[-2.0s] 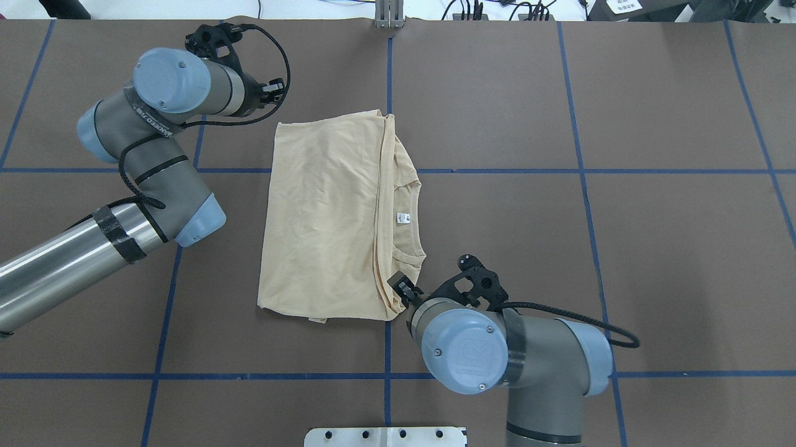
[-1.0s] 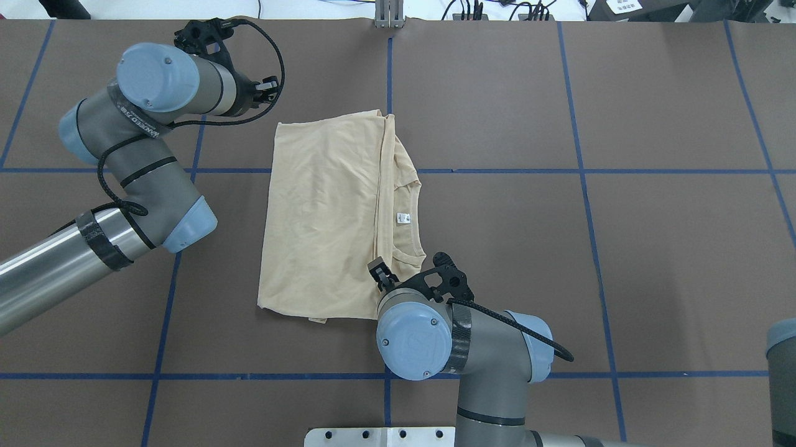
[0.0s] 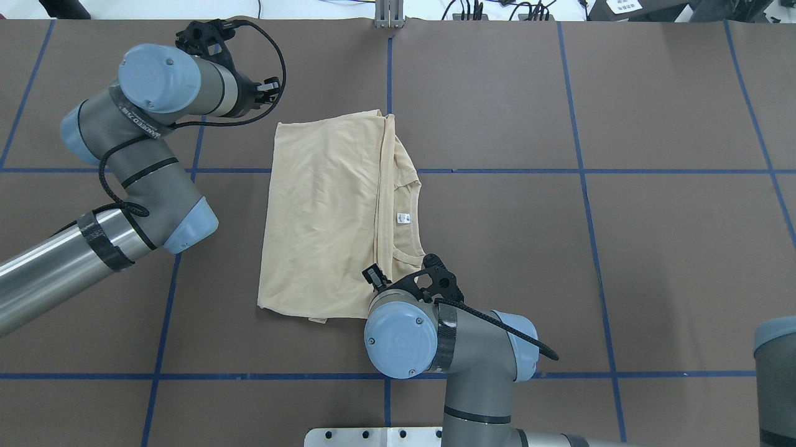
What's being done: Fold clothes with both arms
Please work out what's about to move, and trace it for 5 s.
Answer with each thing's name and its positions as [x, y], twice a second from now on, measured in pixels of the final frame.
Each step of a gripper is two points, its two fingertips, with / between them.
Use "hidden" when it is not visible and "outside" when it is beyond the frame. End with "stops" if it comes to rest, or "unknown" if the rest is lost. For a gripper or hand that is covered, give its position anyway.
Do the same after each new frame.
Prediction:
beige T-shirt: [338, 219] [339, 220] [343, 227] [347, 232] [347, 233] [347, 233] [348, 227] [350, 215] [352, 204] [352, 191] [351, 181]
robot's left gripper: [260, 103]/[274, 99] [263, 102]/[277, 98] [255, 171]/[269, 163] [273, 292]/[286, 282] [266, 331]/[281, 319] [269, 333]/[281, 323] [280, 327]/[280, 327] [280, 327]/[280, 326] [287, 223]/[287, 223] [277, 157]/[277, 157] [283, 147]/[284, 146]
robot's right gripper: [380, 279]/[402, 312] [389, 300]/[391, 302] [398, 308]/[399, 310] [401, 313]/[402, 315] [400, 315]/[402, 317] [401, 315]/[403, 318] [401, 315]/[403, 318] [408, 310]/[409, 312] [403, 210]/[404, 213] [401, 150]/[402, 153] [400, 141]/[402, 143]

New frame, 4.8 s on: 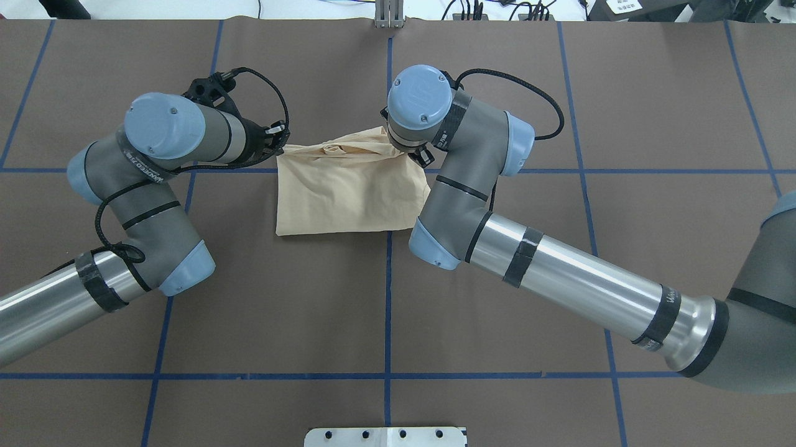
robot's left gripper: [280, 150]/[281, 149] [282, 146]/[282, 146] [270, 135]/[277, 131] [259, 112]/[270, 107] [197, 87]/[210, 85] [56, 70]/[69, 73] outside outside outside outside outside
robot's right gripper: [403, 145]/[404, 147] [399, 132]/[401, 134] [395, 96]/[408, 110] [406, 57]/[438, 88] [496, 54]/[538, 70] [625, 33]/[672, 36] [751, 35]/outside [776, 34]/outside [792, 55]/outside outside outside

